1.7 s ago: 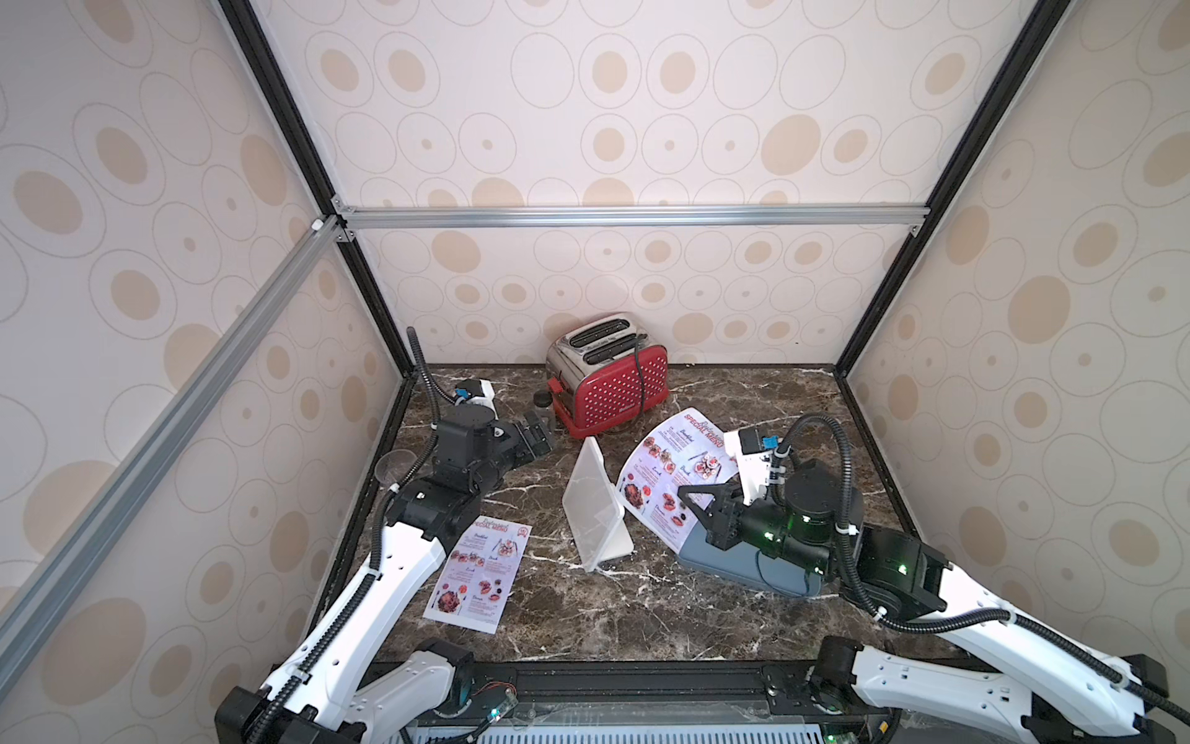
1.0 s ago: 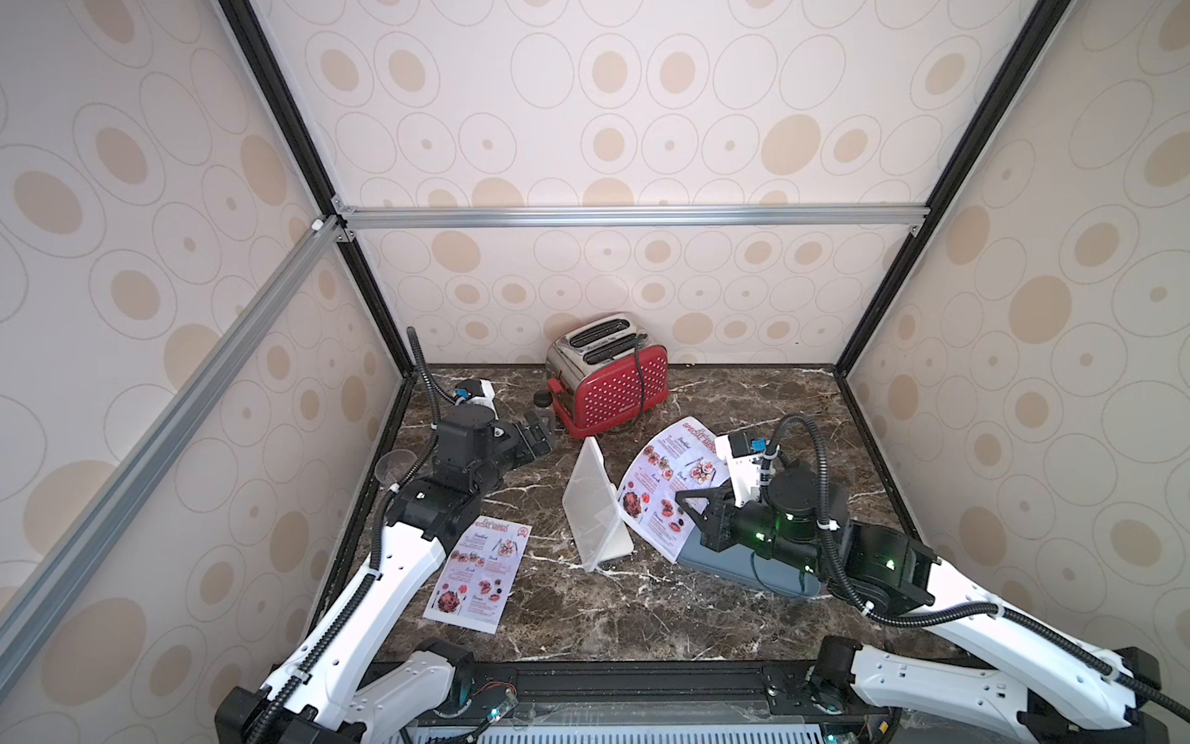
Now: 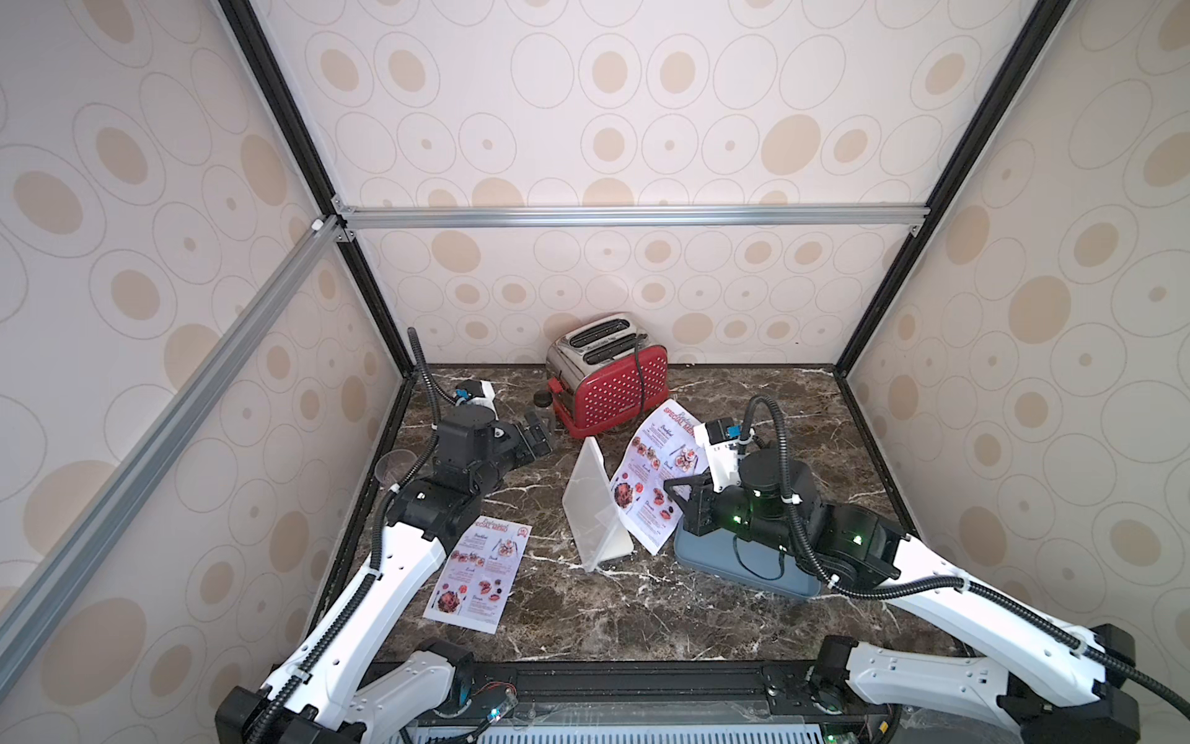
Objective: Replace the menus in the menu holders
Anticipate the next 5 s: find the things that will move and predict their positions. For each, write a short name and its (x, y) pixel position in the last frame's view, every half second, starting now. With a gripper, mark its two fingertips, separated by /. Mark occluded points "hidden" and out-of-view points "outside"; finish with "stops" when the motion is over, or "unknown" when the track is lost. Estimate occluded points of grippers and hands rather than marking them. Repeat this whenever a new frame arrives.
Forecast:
printed menu sheet: (660, 474) (655, 464) (649, 454) (650, 453) (650, 452) (650, 452) (652, 455) (653, 454) (656, 461) (649, 457) (640, 447)
robot's right gripper: (667, 483)/(667, 483) (664, 471)/(664, 471) (652, 463)/(652, 463) (661, 462)/(661, 462) (656, 464)/(656, 464) (664, 462)/(664, 462) (665, 463)/(665, 463) (664, 461)/(664, 461) (668, 471)/(668, 471) (661, 466)/(661, 466) (646, 454)/(646, 454)

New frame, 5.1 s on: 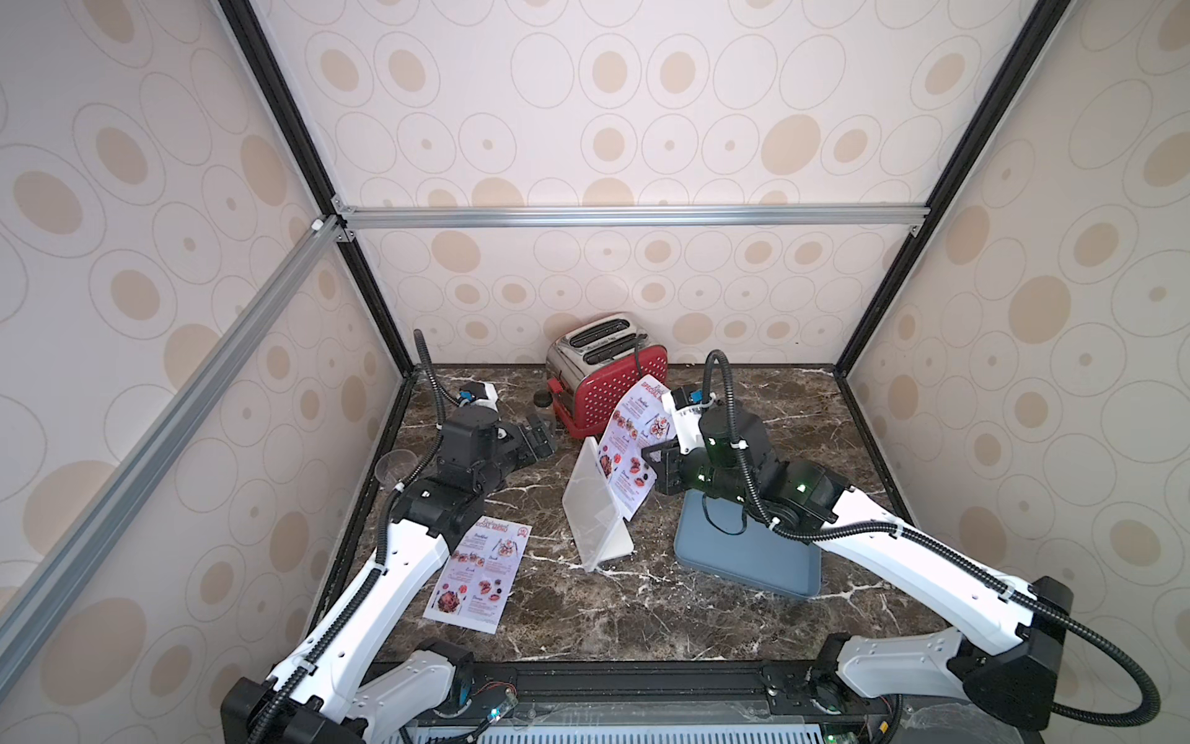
printed menu sheet: (638, 445) (630, 433) (628, 433) (625, 438) (621, 452) (625, 443) (625, 443) (625, 452) (619, 457) stops

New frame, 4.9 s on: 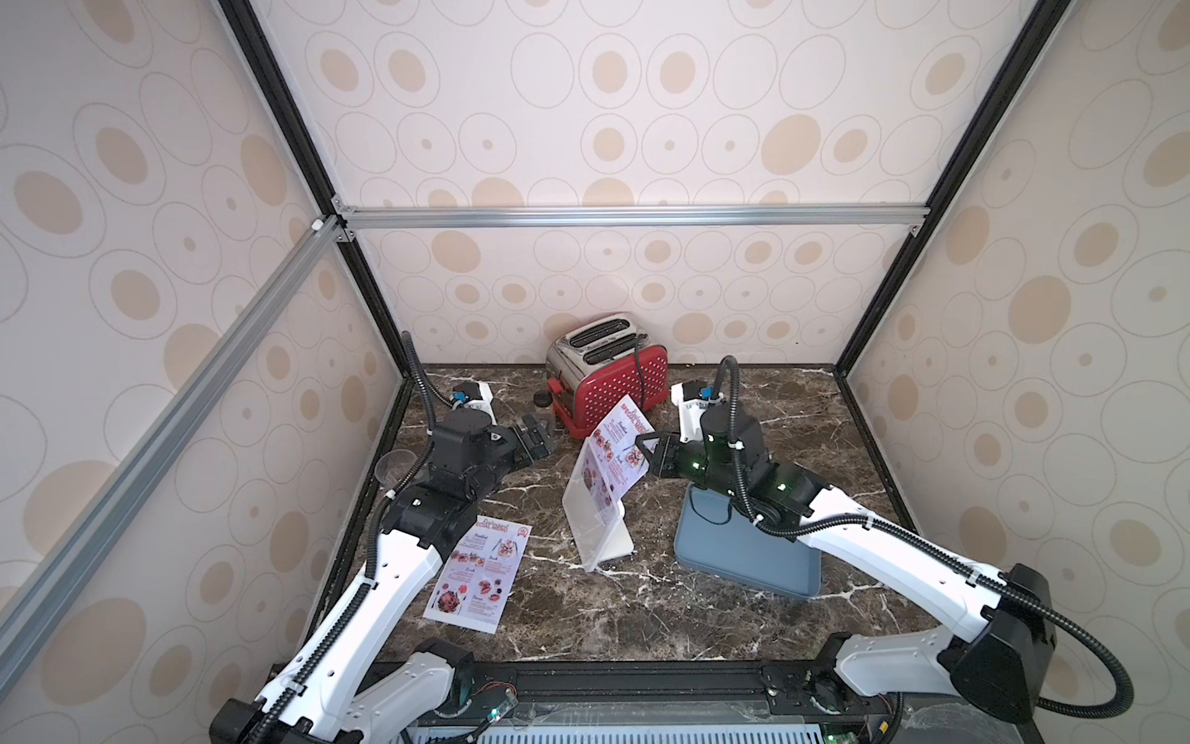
printed menu sheet: (615, 458) (609, 472) (608, 474) (607, 474) (600, 483) (599, 487) (597, 490) (595, 496) stops
robot's right gripper: (637, 439)/(638, 440) (627, 462)/(631, 462) (621, 447)/(639, 445) (625, 457)/(627, 457) (604, 474)/(609, 474) (610, 463)/(619, 463) (611, 462)/(611, 462) stops

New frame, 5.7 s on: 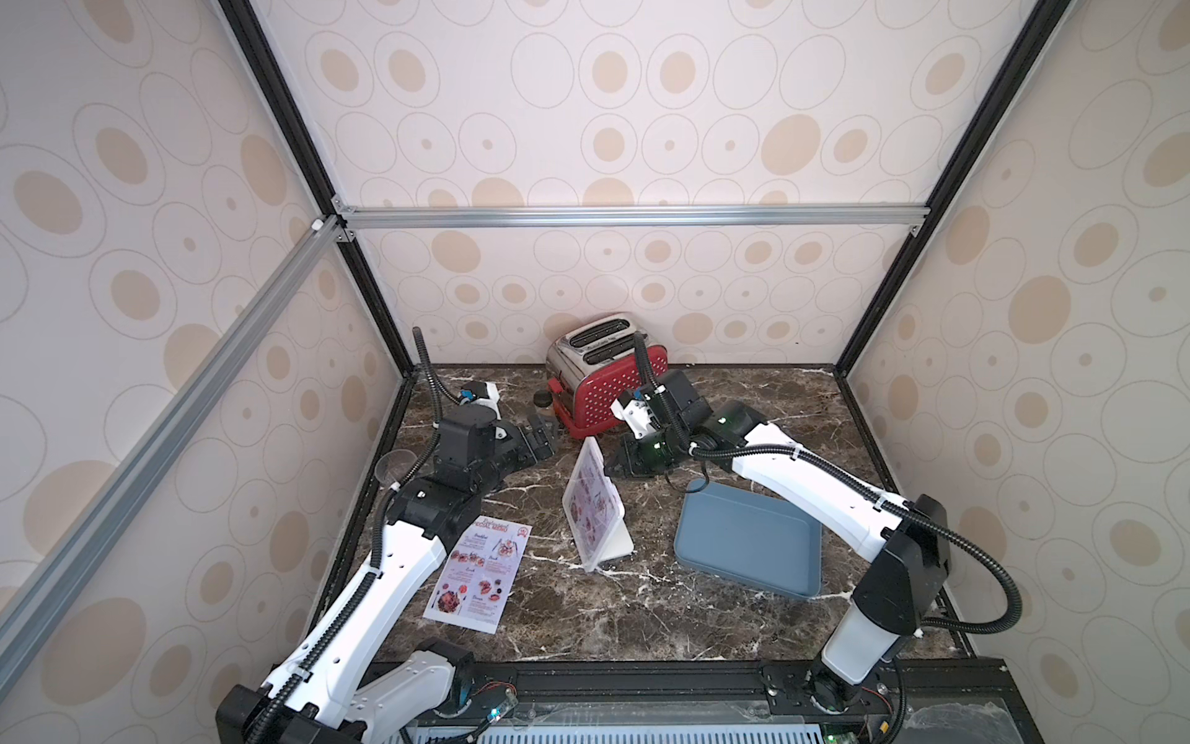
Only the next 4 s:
robot's left gripper: (511, 440)/(551, 420) (512, 439)/(552, 419) (511, 439)/(551, 419) (506, 444)/(547, 423) (490, 464)/(532, 442) (465, 472)/(512, 451) (430, 470)/(477, 457) (443, 470)/(487, 463) (443, 467)/(487, 460)
robot's right gripper: (606, 473)/(606, 473) (607, 470)/(624, 469) (604, 518)/(622, 509) (613, 499)/(615, 497) (618, 491)/(618, 489) (630, 484)/(636, 465) (760, 484)/(787, 483) (760, 472)/(791, 472) (755, 467)/(793, 467)

